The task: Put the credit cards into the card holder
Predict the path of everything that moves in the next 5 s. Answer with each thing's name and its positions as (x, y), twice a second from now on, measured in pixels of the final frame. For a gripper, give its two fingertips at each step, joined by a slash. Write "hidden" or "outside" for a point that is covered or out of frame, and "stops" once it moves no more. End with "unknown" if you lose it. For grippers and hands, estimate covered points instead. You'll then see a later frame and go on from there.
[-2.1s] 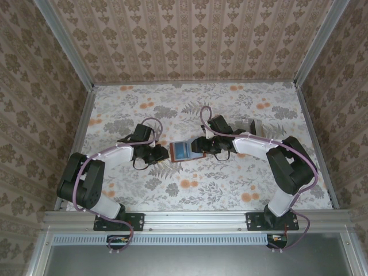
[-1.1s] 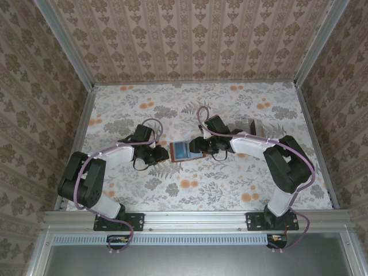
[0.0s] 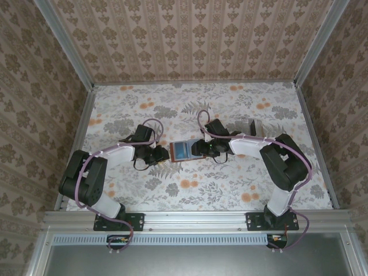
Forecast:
robot's left gripper: (165, 160)/(168, 158) (165, 160)/(168, 158) (165, 160)/(168, 158) (166, 158)/(169, 157) (178, 145)/(180, 144) (180, 145)/(182, 144) (178, 147)/(183, 145) (182, 146)/(182, 146) (180, 147)/(180, 147) (180, 148)/(180, 148) (174, 144)/(175, 143)
robot's right gripper: (193, 152)/(202, 153) (190, 152)/(196, 153) (188, 151)/(192, 152) (184, 149)/(189, 150) (184, 149)/(189, 150) (184, 149)/(188, 150) (184, 150)/(188, 151) (184, 149)/(188, 150) (187, 144)/(193, 144) (187, 149)/(193, 150) (182, 148)/(185, 149)

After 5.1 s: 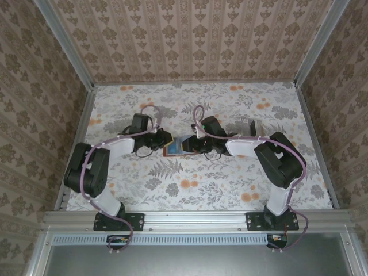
black credit card: (253, 128) (253, 128) (253, 128) (253, 128) hidden (254, 130) (255, 130) (256, 129) (257, 129) (260, 129) (260, 130)
clear plastic card stand: (252, 129) (252, 129) (252, 129) (252, 129) hidden (254, 130) (256, 131) (256, 131) (258, 130) (260, 130) (262, 130)
robot's left gripper: (172, 141)/(173, 140) (160, 140)/(162, 138) (153, 143)/(157, 139) (155, 150)/(161, 146) (161, 145)/(169, 143) (156, 137)/(165, 135) (149, 134)/(158, 131) (149, 135)/(158, 133) (145, 134)/(154, 131) (144, 134)/(153, 132) (145, 138)/(154, 135)
robot's right gripper: (181, 148)/(185, 149) (169, 147)/(174, 147) (166, 147)/(172, 148) (172, 145)/(178, 146) (228, 116)/(240, 118) (250, 129)/(264, 132) (252, 130)/(265, 130) (256, 125)/(270, 127) (258, 128)/(271, 129) (261, 126)/(269, 127) (259, 128)/(269, 129)

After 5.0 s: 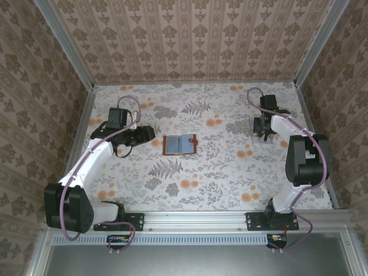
black credit card: (260, 130) (263, 130) (264, 131) (265, 131) (265, 131) (265, 131) (265, 131) (264, 130) (262, 128) (258, 125) (249, 123)
robot's left gripper: (145, 138)/(154, 135) (147, 139)/(156, 136) (148, 140)/(157, 137) (149, 140)/(157, 137) (149, 140)/(158, 137) (150, 140)/(158, 137) (152, 141)/(160, 138) (154, 142)/(162, 139) (154, 142)/(162, 139) (155, 142)/(163, 139) (154, 146)/(163, 143)
robot's right gripper: (259, 128)/(268, 129) (265, 130)/(274, 130) (271, 128)/(274, 128) (266, 126)/(272, 126) (263, 127)/(270, 127) (264, 126)/(269, 126) (265, 125)/(268, 125) (264, 125)/(267, 125) (259, 122)/(264, 123) (259, 121)/(260, 121) (254, 122)/(255, 122)

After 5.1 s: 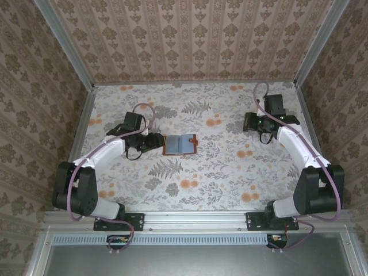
black credit card: (247, 122) (200, 139) (193, 139) (187, 140) (186, 140) stops
robot's left gripper: (155, 146)/(163, 143) (160, 150)/(168, 148) (162, 147)/(170, 145) (162, 150)/(168, 148) (163, 150)/(167, 148) (163, 150)/(167, 149) (163, 150)/(167, 149) stops
robot's right gripper: (248, 123)/(249, 123) (202, 138)/(202, 139) (188, 135)/(189, 135) (189, 141)/(189, 141) (187, 141)/(187, 141) (187, 142)/(187, 142) (185, 142)/(186, 142) (188, 141)/(189, 142) (188, 140)/(188, 141) stops

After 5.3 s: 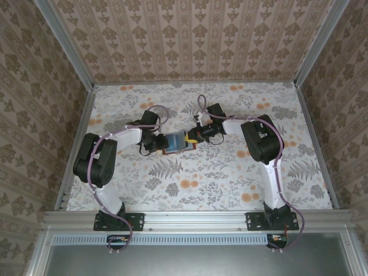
robot's right gripper: (185, 140)/(185, 140) (185, 140)/(185, 140) (184, 140)/(184, 140) (183, 140)/(184, 140) (183, 139)/(183, 140) (181, 140)/(182, 140) (181, 142)/(182, 142) (178, 140)/(178, 140) (179, 139)/(180, 139) stops

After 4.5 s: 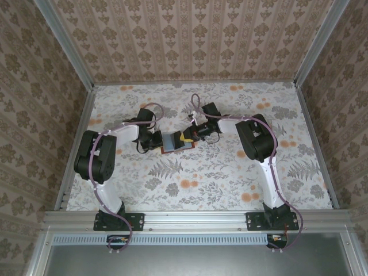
black credit card: (179, 139) (177, 139) (175, 139) (173, 140) (173, 142) (173, 144) stops
robot's left gripper: (160, 147)/(161, 147) (161, 146)/(161, 146) (161, 146)/(162, 146) (161, 146)/(161, 146) (160, 148)/(161, 148) (160, 150)/(161, 149) (160, 150)/(161, 149) (160, 150)/(161, 149) (157, 150)/(159, 149) stops
robot's right gripper: (181, 139)/(181, 140) (181, 138)/(181, 138) (176, 140)/(176, 140) (172, 139)/(174, 140) (172, 142)/(176, 143) (178, 142)/(182, 143) (175, 145)/(179, 145) (171, 145)/(175, 145) (176, 142)/(181, 141) (184, 141)/(193, 137) (185, 143)/(192, 141)

